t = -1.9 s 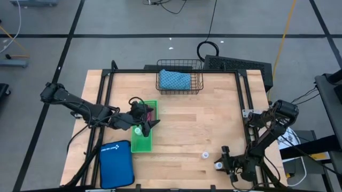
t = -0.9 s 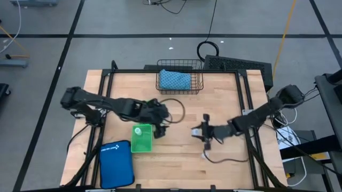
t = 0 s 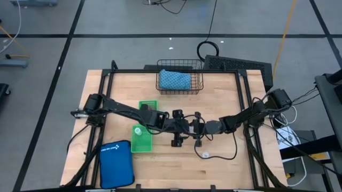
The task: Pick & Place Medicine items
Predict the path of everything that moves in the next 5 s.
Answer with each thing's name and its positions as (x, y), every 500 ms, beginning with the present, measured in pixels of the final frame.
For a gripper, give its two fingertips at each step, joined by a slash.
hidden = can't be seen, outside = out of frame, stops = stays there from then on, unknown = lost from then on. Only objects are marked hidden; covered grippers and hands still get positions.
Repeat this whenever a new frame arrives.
small white medicine bottle: (189, 129) (189, 130) (189, 131) (189, 132) (188, 131) (188, 131) (175, 126) (175, 128) stops
robot's left gripper: (187, 123)/(187, 137) (189, 123)/(190, 137) (189, 126)/(189, 135) (189, 129)/(189, 136) (190, 130)/(190, 138) (188, 126)/(188, 131) (179, 124)/(180, 129) (177, 126)/(177, 131) (176, 126)/(176, 131) (175, 127)/(176, 132) (171, 121)/(172, 135)
robot's right gripper: (183, 131)/(183, 127) (183, 132)/(183, 127) (184, 135)/(183, 130) (184, 136)/(183, 132) (184, 137)/(183, 133) (184, 138)/(183, 132) (184, 134)/(184, 128) (178, 132)/(178, 125) (174, 135)/(174, 128) stops

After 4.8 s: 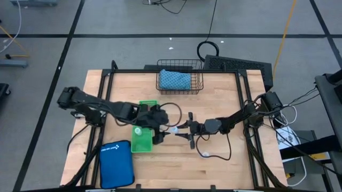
small white medicine bottle: (174, 131) (174, 131) (174, 131) (174, 130) (162, 133) (136, 142) (137, 144) (137, 144) (137, 143) hidden hidden
robot's left gripper: (169, 120)/(170, 133) (175, 126)/(174, 139) (175, 124)/(175, 134) (175, 127)/(175, 134) (159, 130)/(160, 136) (134, 141)/(136, 145) (136, 142)/(139, 146) (136, 142)/(138, 146) (136, 142)/(139, 146) (136, 143)/(139, 147) (135, 146)/(138, 152)

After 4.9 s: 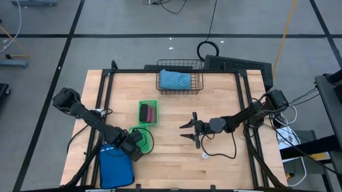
robot's left gripper: (135, 145)/(139, 151) (135, 146)/(138, 151) (136, 145)/(140, 150) (141, 144)/(144, 150) (143, 137)/(144, 145) (132, 116)/(134, 123) (133, 107)/(137, 115) (135, 103)/(140, 110) (138, 103)/(143, 110) stops
robot's right gripper: (179, 134)/(179, 128) (179, 134)/(179, 128) (179, 134)/(179, 128) (179, 134)/(179, 128) (191, 139)/(189, 133) (212, 142)/(211, 136) (212, 153)/(211, 147) (209, 162)/(207, 152) (205, 160)/(204, 154) (203, 159)/(202, 152) (202, 159)/(201, 152)

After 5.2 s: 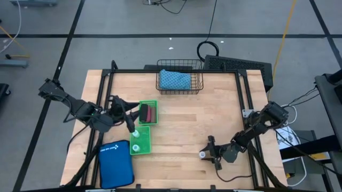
small white medicine bottle: (202, 155) (197, 148) (186, 142) (181, 137) (181, 136) (181, 137) (177, 136) (172, 134) hidden hidden (143, 138)
robot's left gripper: (141, 103)/(144, 109) (149, 108)/(152, 114) (165, 117)/(167, 125) (176, 128)/(176, 139) (179, 130)/(180, 140) (180, 132)/(180, 140) (178, 132)/(178, 137) (162, 127)/(163, 132) (145, 132)/(148, 137) (145, 138)/(147, 142) (145, 137)/(148, 141)
robot's right gripper: (201, 159)/(200, 153) (195, 152)/(194, 148) (179, 144)/(178, 139) (177, 140)/(176, 135) (176, 139)/(176, 134) (176, 139)/(176, 134) (176, 140)/(176, 135) (178, 140)/(177, 135) (182, 138)/(182, 133) stops

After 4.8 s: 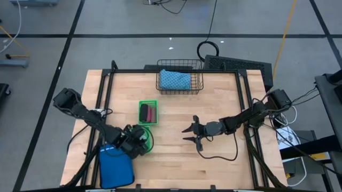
robot's left gripper: (144, 137)/(147, 140) (145, 137)/(149, 142) (146, 132)/(149, 140) (124, 109)/(120, 119) (125, 100)/(126, 108) (131, 111)/(129, 120) (133, 114)/(131, 123) stops
robot's right gripper: (182, 137)/(182, 132) (182, 137)/(182, 132) (182, 137)/(182, 132) (183, 136)/(183, 131) (206, 124)/(205, 118) (211, 124)/(210, 119) (211, 123)/(210, 118) (215, 118)/(214, 113) stops

